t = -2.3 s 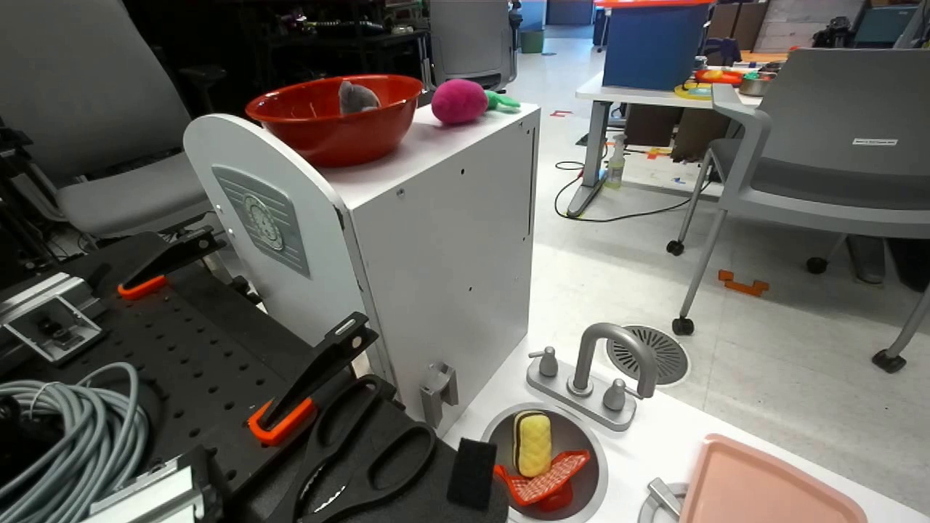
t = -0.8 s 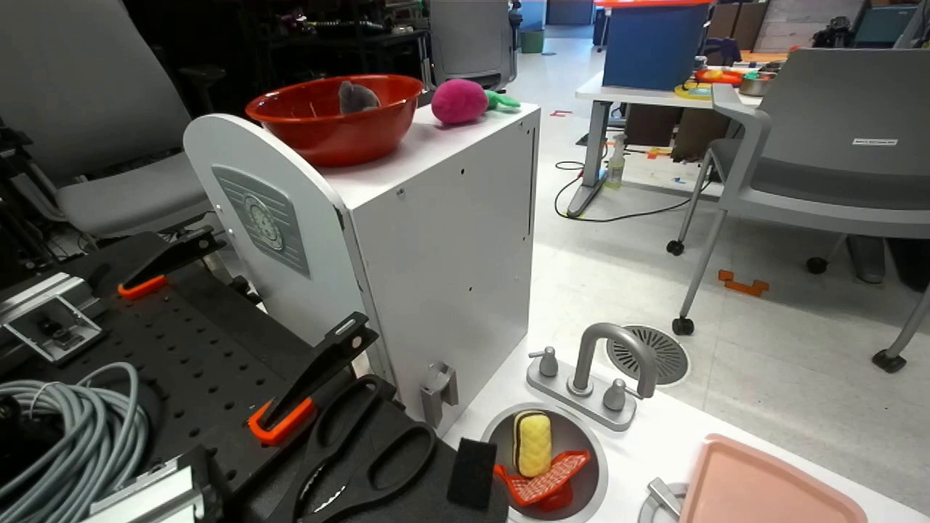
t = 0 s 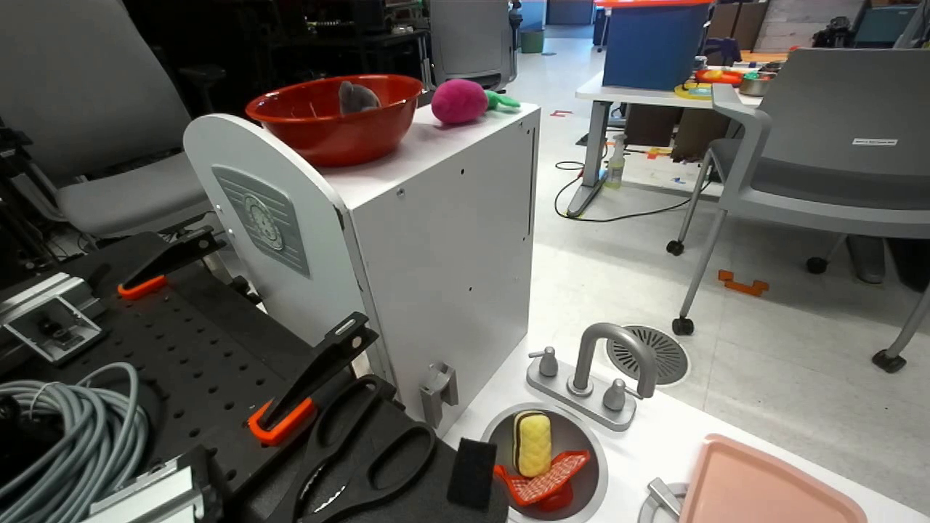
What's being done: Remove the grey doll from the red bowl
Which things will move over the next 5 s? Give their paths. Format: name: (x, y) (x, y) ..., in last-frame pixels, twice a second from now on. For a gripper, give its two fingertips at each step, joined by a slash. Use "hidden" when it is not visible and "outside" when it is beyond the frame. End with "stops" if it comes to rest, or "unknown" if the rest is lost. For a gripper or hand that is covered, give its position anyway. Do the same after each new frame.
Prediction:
black robot gripper: outside outside outside outside outside (277, 41)/(349, 44) (294, 40)/(369, 43) (314, 27)/(389, 29) (311, 41)/(386, 42) (307, 54)/(383, 55) (307, 72)/(382, 74)

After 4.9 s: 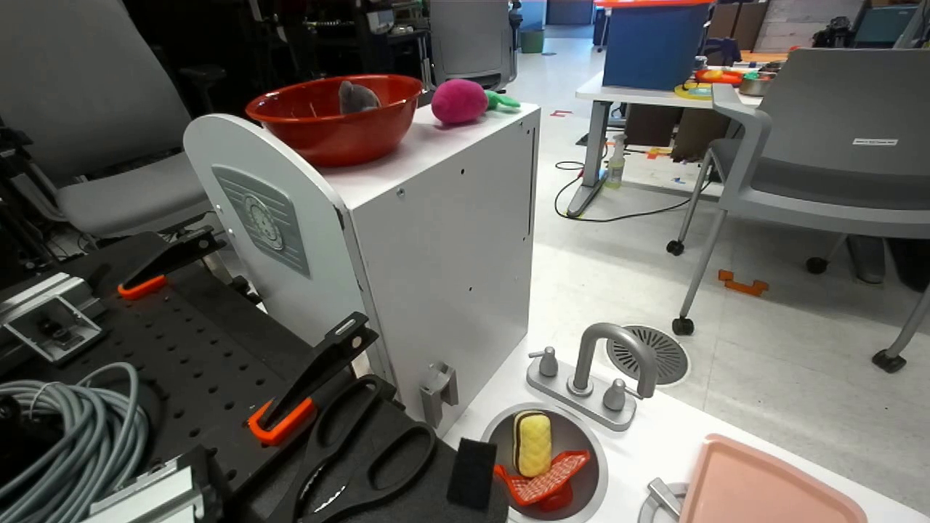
grey plush doll: (357, 113) (357, 113) (358, 114) (359, 115) (367, 110) (382, 86) (407, 72) (431, 57) (458, 50) (498, 47) (551, 30)
black robot gripper: (305, 64)/(381, 65) (310, 89)/(384, 92) (316, 99)/(380, 103) (336, 110)/(362, 112) (346, 107)/(361, 108) (357, 79)/(375, 80) (375, 59)/(395, 61) (394, 39)/(415, 42) (415, 27)/(438, 30) (452, 22)/(476, 27) (504, 9)/(529, 13)

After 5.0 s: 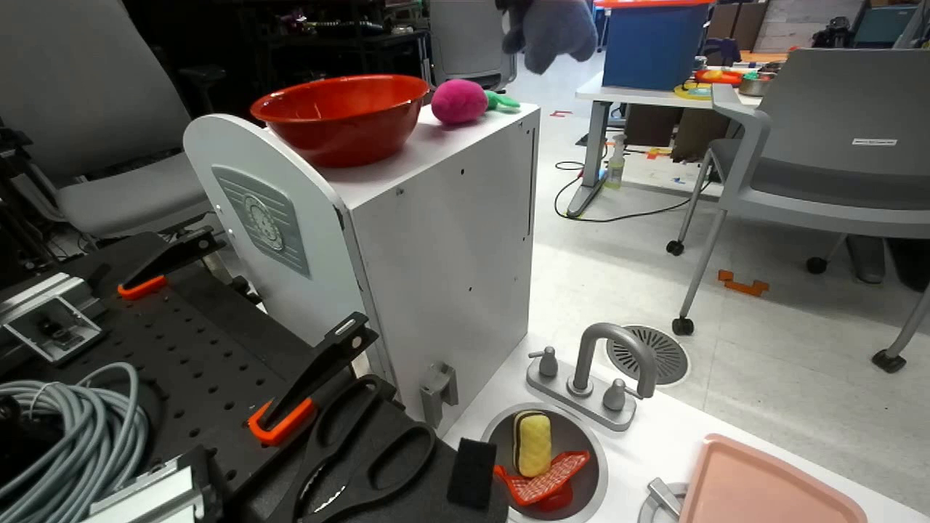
grey plush doll: (551, 30) (513, 321) (504, 391) (503, 405) stops
black robot gripper: (504, 9)/(529, 13) (480, 46)/(529, 51) (455, 37)/(538, 48) (444, 39)/(535, 54) (389, 29)/(471, 42) outside outside outside outside outside outside

